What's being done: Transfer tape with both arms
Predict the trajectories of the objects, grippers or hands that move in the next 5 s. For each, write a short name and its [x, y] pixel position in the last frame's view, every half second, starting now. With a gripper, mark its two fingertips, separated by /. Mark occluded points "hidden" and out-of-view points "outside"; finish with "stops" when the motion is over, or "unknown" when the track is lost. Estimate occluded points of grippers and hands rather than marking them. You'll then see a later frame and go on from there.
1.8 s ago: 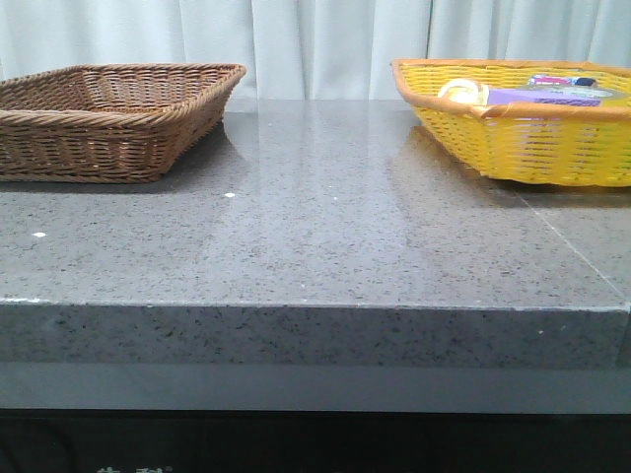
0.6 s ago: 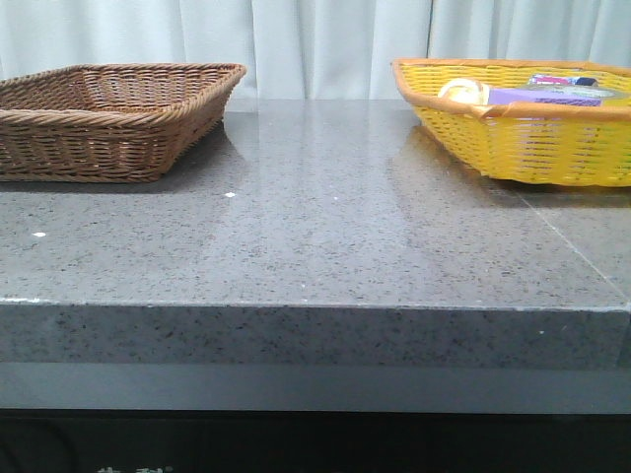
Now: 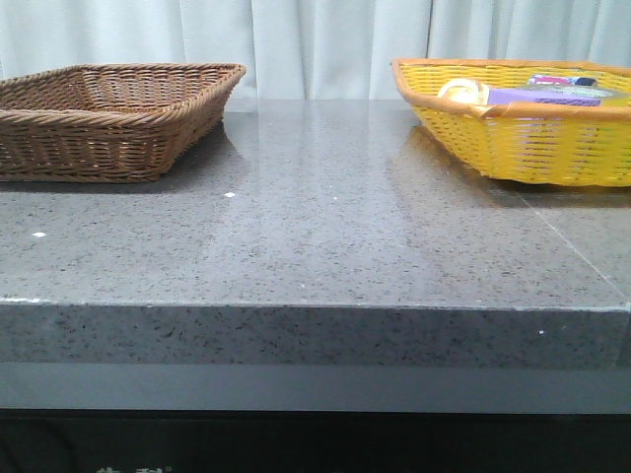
yellow tape roll: [575, 110] [575, 110] [575, 110] [575, 110] [575, 110] [575, 110] [576, 108] [579, 102] hidden hidden [297, 110]
robot's right gripper: outside outside outside outside [629, 11]/outside [597, 79]/outside [592, 110]/[617, 113] [605, 81]/[627, 83] outside outside [323, 68]/[343, 66]

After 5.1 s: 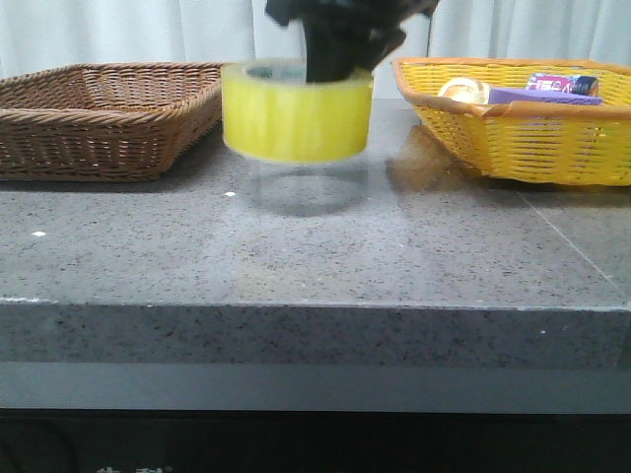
yellow tape roll: [297, 110] [299, 129] [301, 147] [303, 165] [303, 166] [303, 166] [303, 166] [303, 166] [303, 166] [302, 166] [326, 79]
robot's left gripper: outside outside outside outside outside outside outside [313, 93]/[352, 105] [326, 164]/[363, 180] [323, 177]/[342, 185] [347, 70]/[364, 74]
robot's right gripper: [321, 99]/[341, 96] [323, 131]/[342, 125] outside outside outside stops

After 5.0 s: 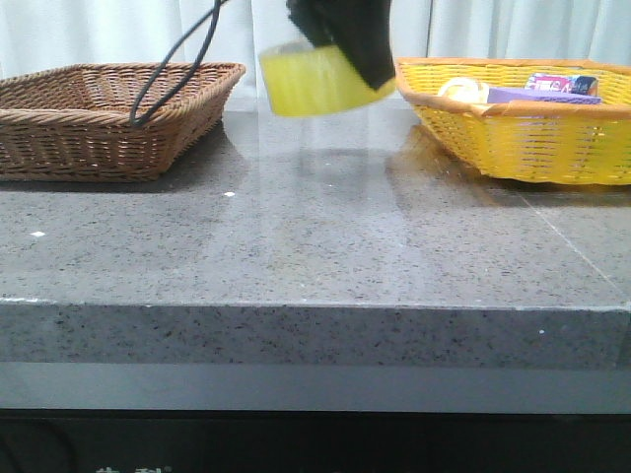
yellow tape roll: [326, 77] [229, 30] [121, 41] [83, 75] [91, 91] [91, 97] [91, 103] stops
robot's left gripper: [347, 68]/[364, 72] [265, 5]/[281, 8] [141, 20]/[158, 23] [108, 87]/[125, 90] [114, 95]/[134, 98] [96, 90]/[137, 96] [70, 4]/[115, 7] outside outside stops

